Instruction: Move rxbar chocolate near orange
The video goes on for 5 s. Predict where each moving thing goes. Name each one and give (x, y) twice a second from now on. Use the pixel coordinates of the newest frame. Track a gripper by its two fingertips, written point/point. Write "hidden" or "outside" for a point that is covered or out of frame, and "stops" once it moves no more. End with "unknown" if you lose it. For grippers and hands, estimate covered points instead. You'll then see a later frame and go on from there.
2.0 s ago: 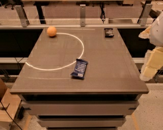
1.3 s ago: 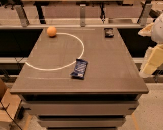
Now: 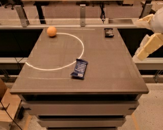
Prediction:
robot gripper with yellow padded fingers: (134, 59)/(134, 23) (129, 55)/(133, 25) (123, 51)/(132, 26) (118, 47)/(130, 26) (116, 45)/(128, 27) (112, 42)/(126, 27) (105, 38)/(124, 26) (101, 37)/(119, 28) (99, 37)/(116, 30) (97, 38)/(114, 31) (96, 38)/(113, 31)

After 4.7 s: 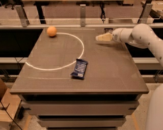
black rxbar chocolate bar: (109, 33) (109, 33) (109, 33) (108, 33) (107, 34) (105, 33) (102, 31) (96, 28) (91, 28) (85, 28) (80, 28)
robot gripper with yellow padded fingers: (97, 38)/(113, 31) (96, 38)/(112, 31) (98, 36)/(112, 31) (100, 34)/(110, 31) (103, 33)/(107, 32) (102, 33)/(105, 31) (99, 31)/(102, 29) (94, 28)/(97, 26) (89, 29)/(92, 26) (83, 28)/(86, 26) (78, 28)/(81, 26)

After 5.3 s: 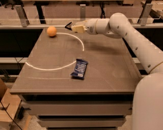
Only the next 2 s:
black rxbar chocolate bar: (73, 27) (65, 31) (61, 35) (60, 38) (58, 41)
robot gripper with yellow padded fingers: (72, 28)/(75, 26) (63, 32)/(66, 30) (58, 35)/(63, 31) (54, 38)/(63, 32) (51, 41)/(64, 32)

